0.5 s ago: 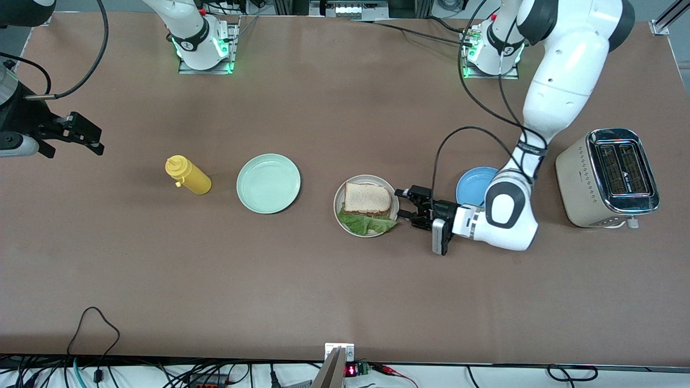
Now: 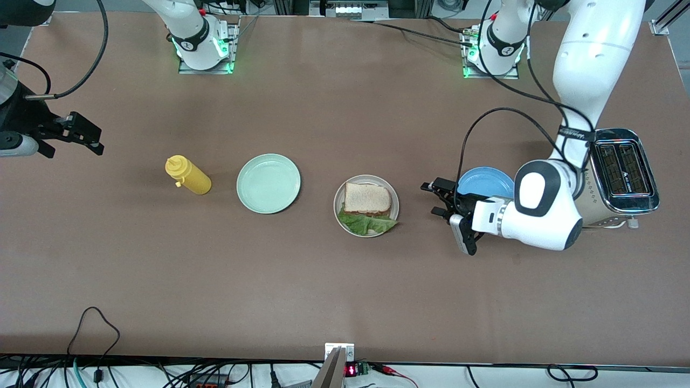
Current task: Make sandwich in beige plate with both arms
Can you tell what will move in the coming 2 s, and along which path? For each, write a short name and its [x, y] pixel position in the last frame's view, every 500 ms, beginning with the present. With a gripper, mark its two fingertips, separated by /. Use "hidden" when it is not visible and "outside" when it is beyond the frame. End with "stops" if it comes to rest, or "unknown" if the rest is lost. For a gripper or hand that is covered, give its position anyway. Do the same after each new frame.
robot's left gripper: [421, 187]/[430, 209] [452, 181]/[471, 205] [506, 169]/[534, 196] [552, 147]/[589, 169] [571, 167]/[616, 174]

